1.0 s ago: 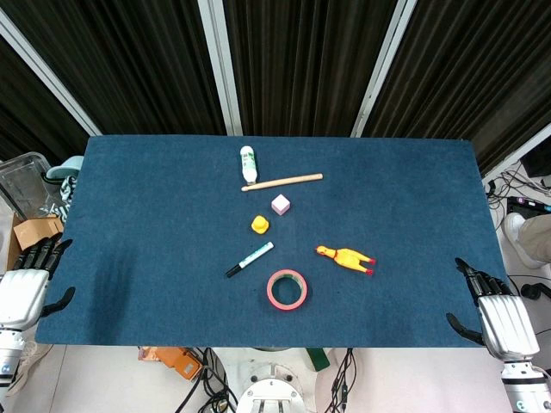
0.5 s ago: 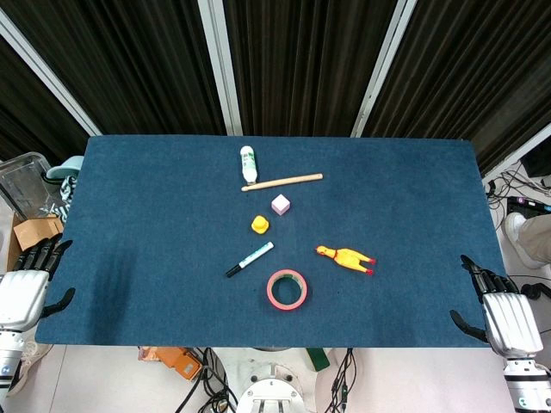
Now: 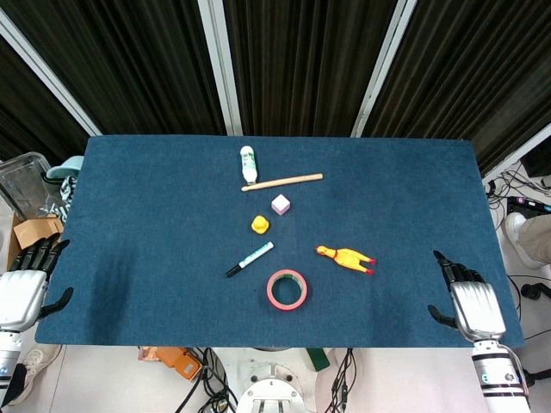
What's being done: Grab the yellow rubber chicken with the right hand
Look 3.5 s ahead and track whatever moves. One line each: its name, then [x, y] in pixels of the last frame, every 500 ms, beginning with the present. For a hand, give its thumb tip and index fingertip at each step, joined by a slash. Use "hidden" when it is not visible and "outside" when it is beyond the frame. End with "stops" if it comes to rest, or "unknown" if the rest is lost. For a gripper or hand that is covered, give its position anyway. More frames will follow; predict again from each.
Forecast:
yellow rubber chicken: [347, 258] [347, 258] [347, 258] [347, 258] [347, 258] [345, 259] [342, 252] [340, 243]
right robot hand: [430, 305]/[434, 251] [388, 289]/[388, 234] [367, 284]/[364, 234] [357, 280]/[354, 239] [346, 275]/[344, 242] [340, 268]/[338, 246] [336, 251]/[336, 241] [336, 240]/[337, 232]

